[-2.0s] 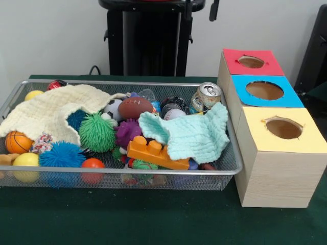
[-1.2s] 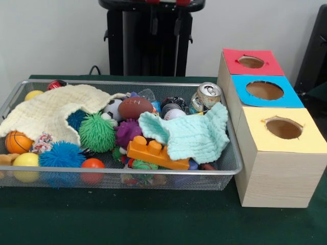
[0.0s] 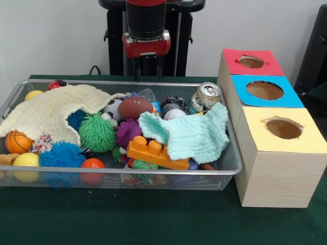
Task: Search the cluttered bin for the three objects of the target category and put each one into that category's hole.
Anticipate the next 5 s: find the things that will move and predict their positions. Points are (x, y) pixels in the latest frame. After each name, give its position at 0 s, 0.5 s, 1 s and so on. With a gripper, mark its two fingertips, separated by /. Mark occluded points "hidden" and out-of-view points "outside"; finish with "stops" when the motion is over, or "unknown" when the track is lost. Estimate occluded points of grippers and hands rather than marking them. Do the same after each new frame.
gripper: (155, 79)/(139, 81) (153, 83)/(137, 86) (147, 84)/(131, 86) (145, 84)/(128, 87) (145, 85)/(129, 88) (144, 85)/(128, 88) (144, 85)/(128, 88) (139, 86)/(123, 89) (136, 91)/(118, 95) (144, 96)/(126, 99) (149, 96)/(131, 100)

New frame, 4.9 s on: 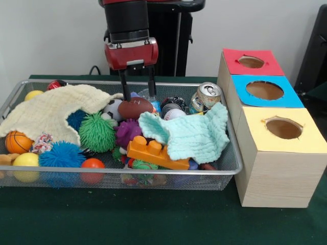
gripper: (148, 96)/(130, 100) (152, 96)/(134, 100) (151, 96)/(133, 100) (152, 92)/(135, 96) (181, 86)/(168, 91) (194, 84)/(182, 90) (172, 82)/(160, 87) (161, 81)/(148, 86) (155, 89)/(142, 93) (148, 97)/(135, 102) (146, 103)/(134, 108)

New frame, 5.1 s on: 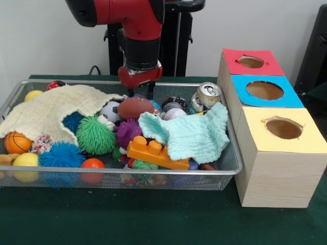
crushed clear plastic bottle with blue label: (151, 106) (147, 109) (145, 110) (146, 105) (147, 93) (145, 76) (156, 60) (185, 47) (231, 38) (269, 32) (279, 35)
gripper: (146, 104)/(134, 109) (139, 107)/(137, 107) (136, 107)/(135, 107) (140, 103)/(139, 104) (144, 89)/(143, 89) (143, 70)/(143, 70) (150, 51)/(150, 51) (184, 40)/(184, 40) (227, 32)/(227, 32) (264, 24)/(264, 24) (272, 29)/(272, 29)

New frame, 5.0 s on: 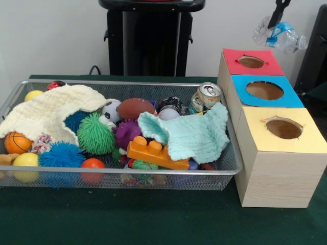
crushed clear plastic bottle with blue label: (279, 35) (270, 43) (273, 50) (267, 61) (255, 62) (248, 63) (240, 60) (236, 42) (235, 38) (231, 39) (231, 47)
gripper: (274, 27)/(274, 27) (266, 34)/(266, 34) (267, 39)/(267, 39) (267, 51)/(267, 51) (253, 53)/(253, 53) (247, 52)/(247, 52) (242, 52)/(242, 52) (237, 35)/(237, 35) (237, 27)/(237, 27) (235, 27)/(235, 27) (235, 35)/(235, 35)

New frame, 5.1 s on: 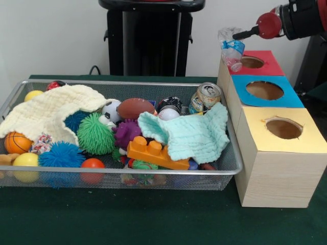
crushed clear plastic bottle with blue label: (231, 48) (238, 50) (249, 49) (257, 46) (266, 58) (268, 66) (267, 71) (266, 76) (259, 75) (254, 70) (252, 72)
gripper: (235, 40)/(235, 40) (241, 42)/(241, 42) (251, 40)/(251, 40) (260, 36)/(260, 36) (269, 49)/(269, 49) (271, 57)/(271, 57) (270, 64)/(270, 64) (269, 66)/(269, 66) (262, 65)/(262, 65) (257, 61)/(257, 61) (256, 64)/(256, 64)

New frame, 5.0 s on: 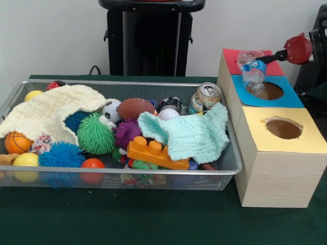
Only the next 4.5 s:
crushed clear plastic bottle with blue label: (252, 72) (253, 73) (254, 73) (256, 74) (259, 75) (261, 79) hidden hidden hidden hidden
gripper: (256, 64)/(256, 64) (257, 65)/(257, 65) (258, 65)/(258, 65) (260, 65)/(260, 65) (264, 65)/(264, 65) (266, 69)/(266, 69) (269, 75)/(266, 77) (272, 77)/(269, 79) (268, 73)/(263, 75) (251, 53)/(244, 56)

